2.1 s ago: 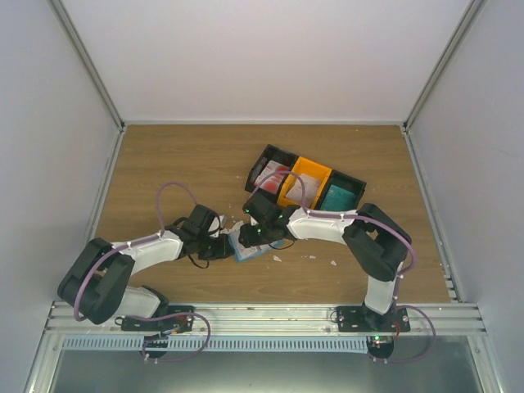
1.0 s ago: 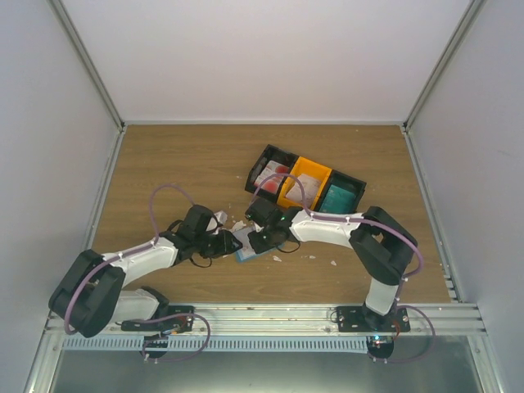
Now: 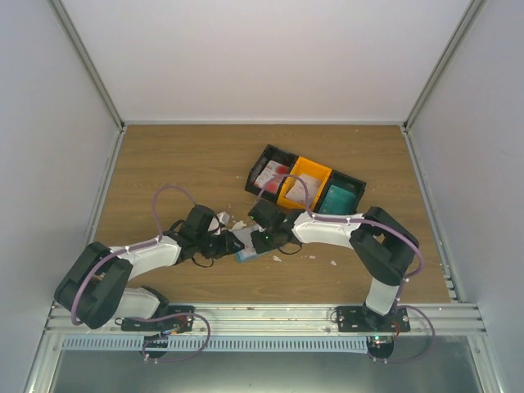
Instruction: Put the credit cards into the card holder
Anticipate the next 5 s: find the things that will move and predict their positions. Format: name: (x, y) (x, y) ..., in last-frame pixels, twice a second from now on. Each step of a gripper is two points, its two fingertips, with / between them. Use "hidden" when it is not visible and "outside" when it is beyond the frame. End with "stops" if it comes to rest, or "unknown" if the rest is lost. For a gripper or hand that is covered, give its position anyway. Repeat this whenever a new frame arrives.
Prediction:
white patterned credit card: (250, 242) (250, 242) (250, 242) (250, 242) (250, 242) (250, 242) (250, 242) (250, 242) (250, 242) (251, 238) (267, 235)
robot's left gripper: (237, 249)/(244, 246) (239, 248)/(245, 246) (239, 248)/(244, 246) (239, 249)/(244, 247) (238, 249)/(245, 247) (238, 250)/(245, 247) (238, 250)/(245, 247) (239, 249)/(245, 247) (240, 249)/(245, 247) (245, 246)/(250, 244) (251, 235)/(259, 233)
robot's right gripper: (259, 243)/(260, 243) (260, 243)/(260, 243) (258, 241)/(262, 240) (259, 246)/(261, 246) (259, 246)/(260, 246) (259, 246)/(260, 246) (259, 246)/(260, 245) (258, 246)/(260, 246) (258, 246)/(259, 245) (257, 245)/(259, 245) (272, 224)/(279, 223)

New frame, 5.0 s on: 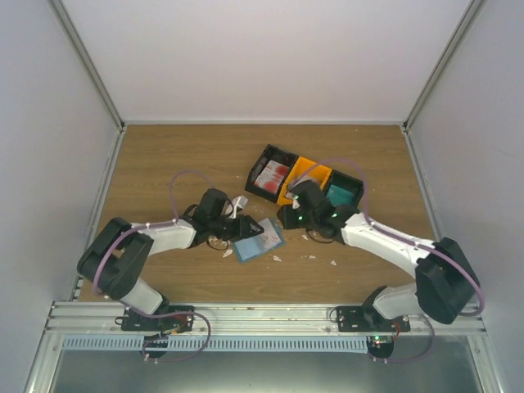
teal credit card: (338, 200) (335, 204) (331, 208) (324, 209) (324, 209) (319, 214) (319, 214) (319, 214) (317, 216) (316, 216) (314, 213)
black and orange three-bin card tray: (305, 183) (302, 184) (299, 185) (293, 183) (293, 184) (292, 187) (292, 187) (292, 187) (292, 188) (293, 188) (297, 188)
robot's left gripper: (255, 233)/(263, 231) (264, 226)/(275, 224) (253, 219)/(266, 219) (254, 221)/(266, 221) (263, 217)/(274, 217) (276, 215)/(284, 215) (277, 220)/(283, 220) (280, 218)/(285, 218) (283, 222)/(288, 222) stops
robot's right gripper: (279, 214)/(287, 213) (321, 202)/(334, 203) (328, 204)/(335, 204) (310, 200)/(324, 197) (313, 205)/(323, 203) (312, 208)/(317, 207) (311, 213)/(318, 211) (310, 209)/(318, 207) (308, 211)/(312, 210) (301, 222)/(307, 220) (308, 214)/(309, 214)

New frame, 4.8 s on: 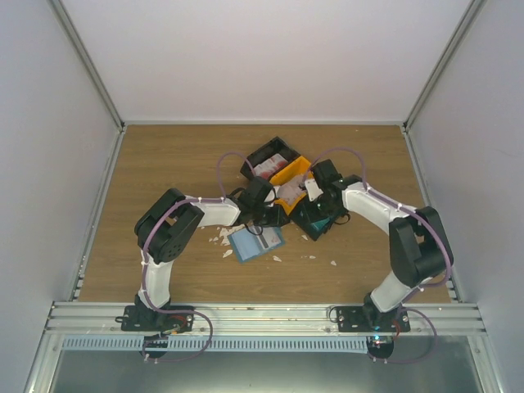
teal credit card: (315, 215) (312, 207) (280, 203) (267, 210) (258, 220) (249, 231) (246, 239) stops
robot's left gripper: (284, 221)/(290, 221) (279, 217)/(289, 217) (250, 209)/(266, 210) (259, 210)/(263, 211) (261, 212)/(261, 212) (245, 235)/(245, 235) (244, 239)/(244, 239) stops
robot's right gripper: (305, 218)/(306, 217) (309, 200)/(310, 200) (279, 196)/(280, 196) (268, 203)/(268, 203) (266, 203)/(268, 202) (269, 227)/(281, 222) (274, 237)/(284, 232) (275, 238)/(286, 234) stops

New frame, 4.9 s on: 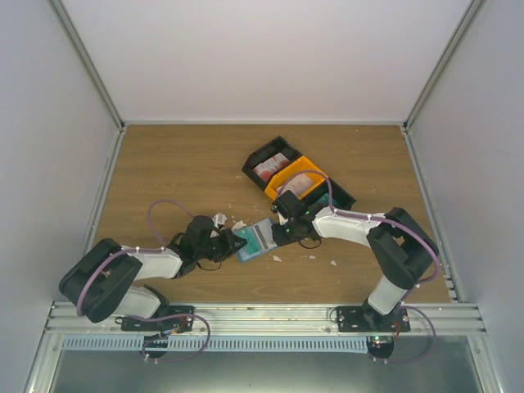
teal credit card: (249, 240) (251, 240) (251, 240) (251, 241) (254, 241) (256, 242) (256, 238) (257, 236) stops
robot's left gripper: (245, 242)/(246, 242) (249, 241)/(249, 241) (248, 242)/(248, 242) (247, 243)/(248, 243) (250, 244)/(250, 243) (253, 243)/(253, 243) (251, 238)/(251, 238) (254, 237)/(254, 237) (257, 238)/(257, 238) (262, 234)/(266, 232) (251, 235)/(264, 229)

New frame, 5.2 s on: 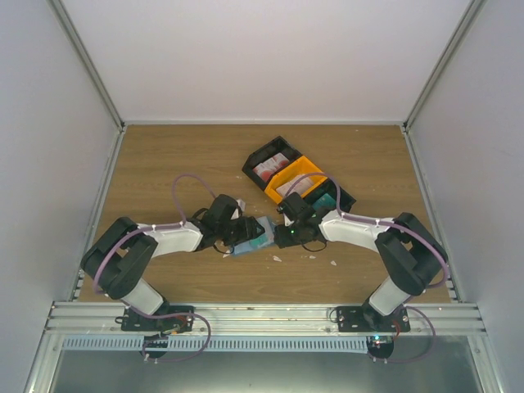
robot's left gripper: (248, 236)/(264, 230) (242, 238)/(254, 234) (247, 236)/(254, 234) (253, 236)/(259, 234) (254, 236)/(263, 234) (257, 241)/(263, 239) (252, 238)/(264, 236) (233, 214)/(252, 213) (221, 210)/(246, 212) (246, 224)/(261, 225) (270, 220)/(280, 220)
robot's right gripper: (275, 240)/(287, 238) (270, 236)/(281, 234) (271, 239)/(277, 238) (272, 239)/(277, 238) (269, 238)/(280, 236) (268, 238)/(280, 236) (272, 231)/(287, 228) (294, 191)/(313, 187) (325, 182)/(343, 180) (313, 201)/(325, 199) (310, 211)/(320, 210)

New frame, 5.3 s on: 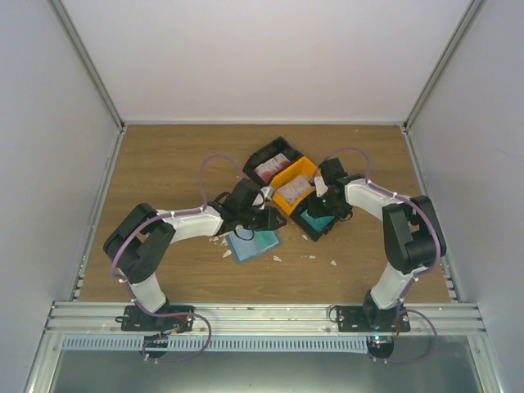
robot's left gripper: (278, 223)/(286, 222) (287, 221)/(292, 221) (290, 222)/(295, 222) (289, 223)/(294, 223) (282, 223)/(288, 223) stops
robot's right gripper: (309, 214)/(317, 212) (308, 214)/(315, 213) (297, 216)/(304, 214) (297, 224)/(307, 221) (295, 229)/(307, 225) (296, 227)/(306, 224) (300, 225)/(306, 223) (297, 226)/(310, 221) (294, 226)/(304, 222) (295, 225)/(307, 221) (293, 225)/(301, 222)

